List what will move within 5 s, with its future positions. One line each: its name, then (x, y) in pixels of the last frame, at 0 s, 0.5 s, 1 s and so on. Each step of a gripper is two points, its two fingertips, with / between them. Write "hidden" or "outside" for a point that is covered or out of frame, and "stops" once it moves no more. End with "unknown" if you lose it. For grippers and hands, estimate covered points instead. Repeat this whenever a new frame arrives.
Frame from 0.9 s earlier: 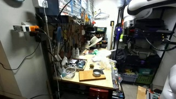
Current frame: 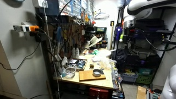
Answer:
gripper: (132, 49)/(127, 49) (132, 49)/(127, 49) (125, 51)/(120, 53) (113, 53)/(109, 55) (104, 56)/(101, 58) (99, 59)/(97, 62) (99, 59)/(96, 62) (96, 61)/(95, 64) (94, 62)/(93, 65) (93, 64)/(92, 67) (92, 66)/(91, 67)

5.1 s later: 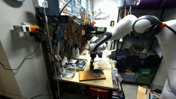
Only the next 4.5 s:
small black and yellow tape measure: (92, 67) (91, 64) (87, 62) (87, 67) (86, 73) stops
gripper: (92, 66)/(91, 67) (91, 63)/(91, 64) (88, 62)/(87, 62) (87, 67)/(87, 67) (86, 72)/(86, 72) (86, 73)/(86, 73) (87, 72)/(86, 72) (89, 67)/(87, 69) (92, 61)/(91, 64) (100, 57)/(99, 61)

